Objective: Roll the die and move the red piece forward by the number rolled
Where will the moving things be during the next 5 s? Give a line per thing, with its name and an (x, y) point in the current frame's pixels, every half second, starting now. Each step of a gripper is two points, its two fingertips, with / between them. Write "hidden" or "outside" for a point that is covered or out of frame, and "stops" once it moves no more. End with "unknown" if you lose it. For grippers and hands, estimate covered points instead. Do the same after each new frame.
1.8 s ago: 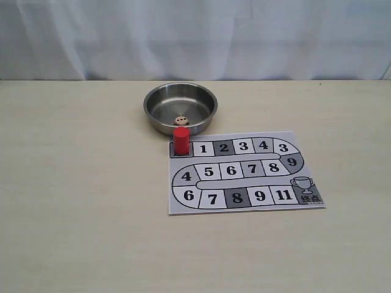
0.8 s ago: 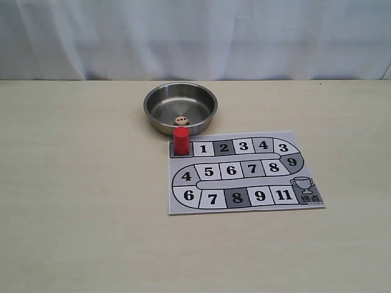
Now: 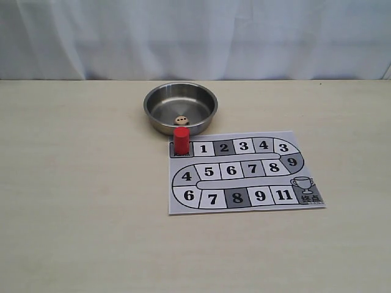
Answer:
robot's right gripper: outside outside outside (297, 64)/(324, 64) (214, 81)/(238, 77) (173, 95)/(203, 91) (172, 99)/(200, 97) (170, 101)/(196, 102) (164, 105)/(190, 102) (168, 113)/(193, 108) (170, 120)/(193, 115)

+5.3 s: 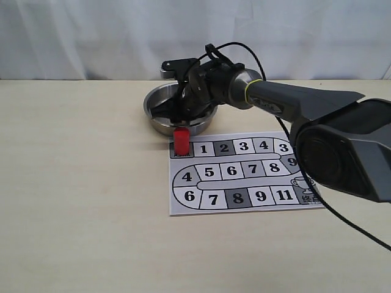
wooden die: (181, 125) (181, 126) (181, 126) (181, 126) (181, 125) (185, 108) (207, 102) (283, 131) (297, 146) (294, 158) (289, 165)
robot's right gripper: (173, 117)/(188, 114) (177, 111)/(179, 110) (174, 115)/(193, 112) (171, 122)/(193, 120) (172, 117)/(187, 116) (172, 94)/(187, 92) (190, 95)/(206, 91) (270, 123)/(288, 121) (346, 150)/(367, 149) (338, 151)/(359, 153) (306, 146)/(345, 151)

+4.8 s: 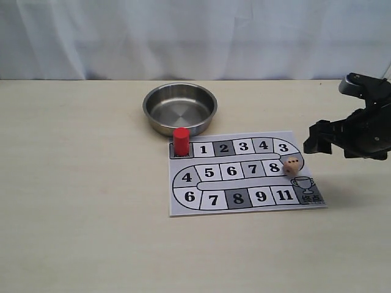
wooden die: (292, 166) (285, 164) (278, 162) (271, 161) stops
red cylinder game piece: (181, 141) (181, 141) (181, 141) (181, 141) (181, 141) (181, 141) (181, 141) (181, 142) (181, 142) (180, 142) (195, 134)
robot's right gripper: (307, 146)/(345, 151) (306, 146)/(345, 151) (280, 146)/(317, 144) (211, 139)/(246, 131) (170, 139)/(201, 135) (163, 132)/(194, 126) (165, 134)/(195, 128) (166, 138)/(194, 134) (169, 143)/(193, 140) (172, 140)/(189, 138) (183, 129)/(200, 124)

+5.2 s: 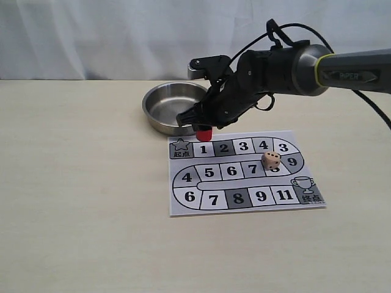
red cylinder game piece: (204, 128) (205, 130) (206, 133) (203, 138) (205, 140) (214, 139) (220, 136) (219, 132) (238, 118) (237, 128) (236, 137)
robot's right gripper: (194, 127)/(211, 123) (195, 127)/(211, 122) (195, 129)/(212, 125) (194, 143)/(210, 138) (191, 140)/(207, 135) (211, 125)/(227, 121) (210, 139)/(226, 135) (210, 130)/(226, 126) (228, 116)/(244, 114) (227, 137)/(244, 134) (227, 137)/(243, 134)

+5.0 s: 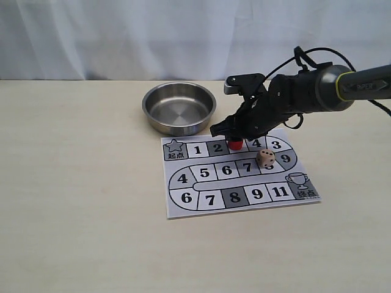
robot's right gripper: (227, 137)/(243, 134) (227, 137)/(243, 134) (227, 134)/(243, 131) (227, 134)/(244, 131) (227, 132)/(244, 128) (228, 136)/(244, 133) (221, 138)/(251, 131) (233, 120)/(251, 115) (288, 140)/(290, 140) (350, 172)/(353, 171) outside

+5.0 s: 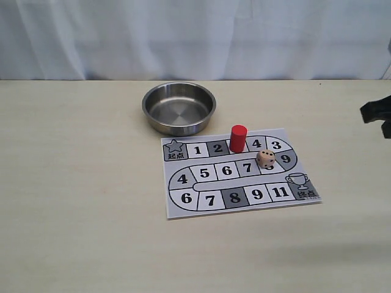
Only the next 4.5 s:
robot's right gripper: (389, 127)/outside outside outside outside outside outside outside stops

